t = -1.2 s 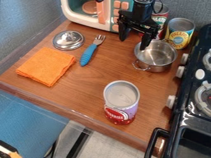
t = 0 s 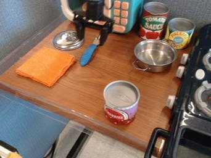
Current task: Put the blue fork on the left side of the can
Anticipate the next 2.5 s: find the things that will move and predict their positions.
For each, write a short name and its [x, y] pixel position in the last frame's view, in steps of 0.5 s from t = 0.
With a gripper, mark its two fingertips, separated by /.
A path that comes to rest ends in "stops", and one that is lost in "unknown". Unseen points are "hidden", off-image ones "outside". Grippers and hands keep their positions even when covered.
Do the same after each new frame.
blue-handled fork: [92, 50] [92, 50] [92, 50] [92, 47] [94, 63] [96, 84]
black robot gripper: [81, 40]/[102, 45] [81, 48]/[97, 52] [82, 53]/[95, 56] [85, 50]/[96, 53] [86, 65]/[97, 69] [88, 86]/[99, 90]

